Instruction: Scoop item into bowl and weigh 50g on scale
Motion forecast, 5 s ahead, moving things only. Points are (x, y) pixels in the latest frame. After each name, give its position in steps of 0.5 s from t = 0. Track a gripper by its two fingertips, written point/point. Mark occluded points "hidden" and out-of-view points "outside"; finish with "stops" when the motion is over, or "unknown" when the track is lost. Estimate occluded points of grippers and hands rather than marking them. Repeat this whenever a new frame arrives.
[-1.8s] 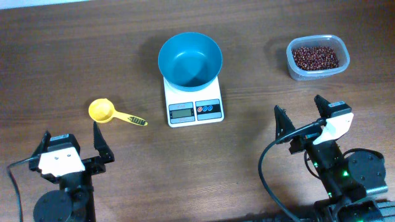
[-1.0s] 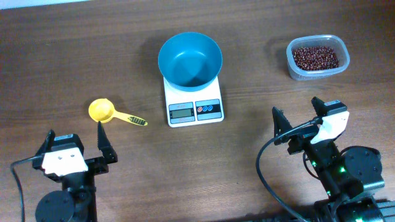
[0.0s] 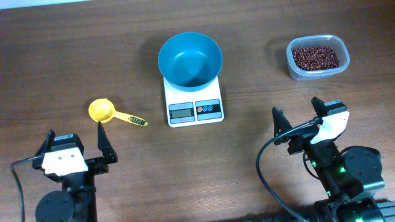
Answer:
yellow measuring scoop: (112, 113) (112, 113) (112, 113) (112, 113) (112, 113) (112, 113) (112, 113) (112, 113) (112, 113) (115, 115) (119, 124)
robot's left gripper: (53, 131)/(99, 123) (69, 124)/(114, 122) (62, 122)/(108, 119) (65, 123)/(107, 117) (72, 112)/(115, 102) (95, 138)/(132, 124) (72, 152)/(101, 120) (79, 137)/(101, 108) (87, 131)/(107, 106) (94, 129)/(105, 114) (106, 124)/(106, 124)

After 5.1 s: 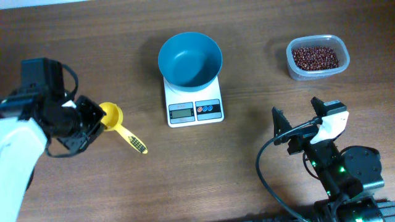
yellow measuring scoop: (119, 125) (130, 155) (146, 157) (145, 156) (144, 156) (146, 151) (156, 147) (181, 151) (197, 155) stops
robot's left gripper: (104, 126)/(104, 126) (114, 168)/(114, 168) (128, 169)/(128, 169) (128, 170)/(128, 170) (128, 170)/(128, 170) (129, 164)/(129, 164) (140, 160)/(140, 160) (164, 160)/(164, 160) (180, 163)/(180, 163) stops
robot's right gripper: (275, 109)/(311, 99) (275, 109)/(311, 99) (275, 109)/(311, 99) (247, 139)/(255, 131) (246, 147)/(242, 159) (235, 147)/(239, 163) (203, 164)/(212, 165) (204, 153)/(213, 157) (204, 153)/(209, 156) (204, 156)/(207, 158) (204, 162)/(205, 162)

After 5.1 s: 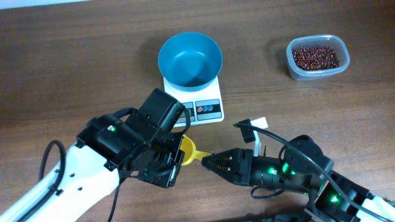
yellow measuring scoop: (198, 154) (197, 155) (197, 157) (196, 159) (194, 162) (191, 174) (188, 186) (189, 177) (193, 169) (199, 160) (253, 117)
robot's left gripper: (180, 165)/(180, 165) (180, 167)/(180, 167) (180, 167)/(180, 167) (178, 176)/(184, 159) (168, 169)/(178, 147) (111, 194)/(142, 158) (111, 194)/(142, 158) (110, 187)/(141, 151) (105, 168)/(135, 133) (135, 130)/(180, 129) (143, 124)/(186, 129)
robot's right gripper: (204, 162)/(205, 162) (203, 158)/(205, 159) (202, 159)/(202, 159) (201, 162)/(201, 162) (203, 162)/(203, 162) (202, 172)/(202, 172) (201, 185)/(201, 185) (201, 178)/(201, 178) (200, 170)/(200, 170) (207, 164)/(207, 163) (248, 115)/(248, 115)

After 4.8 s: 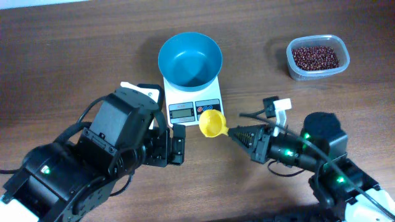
yellow measuring scoop: (223, 128) (299, 100) (325, 98) (328, 56) (329, 46) (330, 42) (331, 38) (330, 35) (327, 31) (307, 33) (299, 34)
robot's left gripper: (140, 129)/(184, 134) (147, 119)/(190, 123) (188, 127)/(188, 127) (201, 114)/(201, 114) (202, 106)/(202, 106) (202, 107)/(202, 107) (201, 106)/(201, 106) (202, 107)/(202, 107) (200, 111)/(200, 111) (172, 89)/(172, 89) (121, 82)/(122, 82)
robot's right gripper: (229, 133)/(229, 133) (306, 104)/(306, 104) (325, 103)/(325, 103) (332, 56)/(332, 56) (330, 51)/(330, 51) (331, 49)/(331, 49) (332, 45)/(332, 45) (330, 44)/(330, 44) (331, 37)/(332, 37) (306, 36)/(306, 36) (297, 35)/(298, 35)

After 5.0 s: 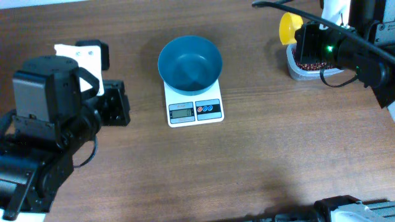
yellow measuring scoop: (299, 34) (299, 31) (298, 35) (297, 42) (293, 43) (293, 48) (293, 49) (293, 46) (292, 44) (292, 47) (318, 44)
robot's left gripper: (121, 82)/(122, 82) (105, 85)/(148, 95) (114, 99)/(153, 119) (120, 96)/(156, 127) (122, 96)/(158, 128) (126, 100)/(158, 135) (128, 100)/(159, 134) stops
robot's right gripper: (297, 35)/(298, 35) (298, 30)/(298, 30) (298, 32)/(298, 32) (295, 43)/(295, 43) (291, 45)/(291, 45) (291, 46)/(291, 46) (291, 52)/(291, 52) (291, 46)/(291, 46) (291, 46)/(291, 46) (290, 49)/(291, 49) (318, 48)/(318, 48)

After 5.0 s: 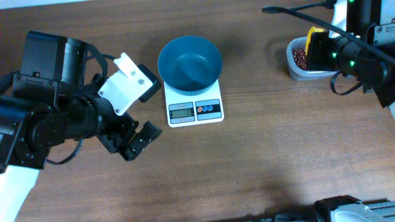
yellow measuring scoop: (318, 44) hidden hidden hidden hidden hidden (326, 61) (325, 62) (324, 64) (326, 64) (329, 63)
robot's right gripper: (318, 48)/(318, 48) (338, 58)/(338, 57) (327, 51)/(327, 51) (330, 52)/(330, 52) (330, 54)/(330, 54) (319, 62)/(319, 62) (321, 62)/(321, 62) (319, 64)/(319, 64) (325, 68)/(325, 68) (326, 67)/(326, 67) (335, 66)/(335, 66)

